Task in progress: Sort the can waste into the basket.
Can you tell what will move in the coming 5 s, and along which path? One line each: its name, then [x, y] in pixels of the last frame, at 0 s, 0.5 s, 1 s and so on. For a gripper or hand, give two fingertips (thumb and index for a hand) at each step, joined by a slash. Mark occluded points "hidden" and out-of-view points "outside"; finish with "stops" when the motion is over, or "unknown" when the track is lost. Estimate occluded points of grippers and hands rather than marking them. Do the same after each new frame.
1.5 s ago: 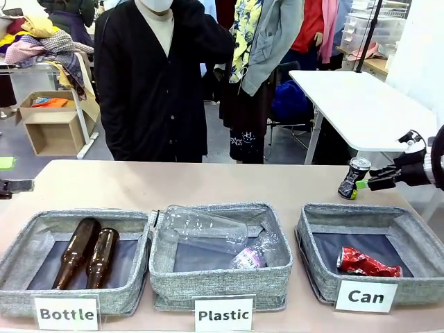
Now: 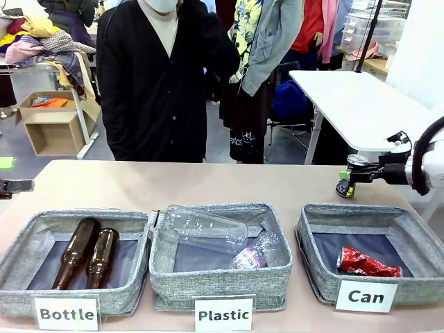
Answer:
crushed black can: [352, 176] [357, 174] [372, 154] [392, 153] [401, 189] [400, 192] [378, 213] [352, 234] [344, 240] stops
human hand on the right: outside [211, 134]/[219, 139] [205, 162]/[210, 166] stops
robot's right gripper: [345, 172]/[342, 173] [344, 170]/[341, 172] [352, 152]/[352, 152] [367, 160]/[367, 160] [389, 212]/[389, 212] [389, 201]/[398, 221] [388, 196]/[398, 221] [386, 195]/[397, 220] [365, 181]/[361, 193] [326, 176]/[317, 155] [333, 162]/[332, 127]

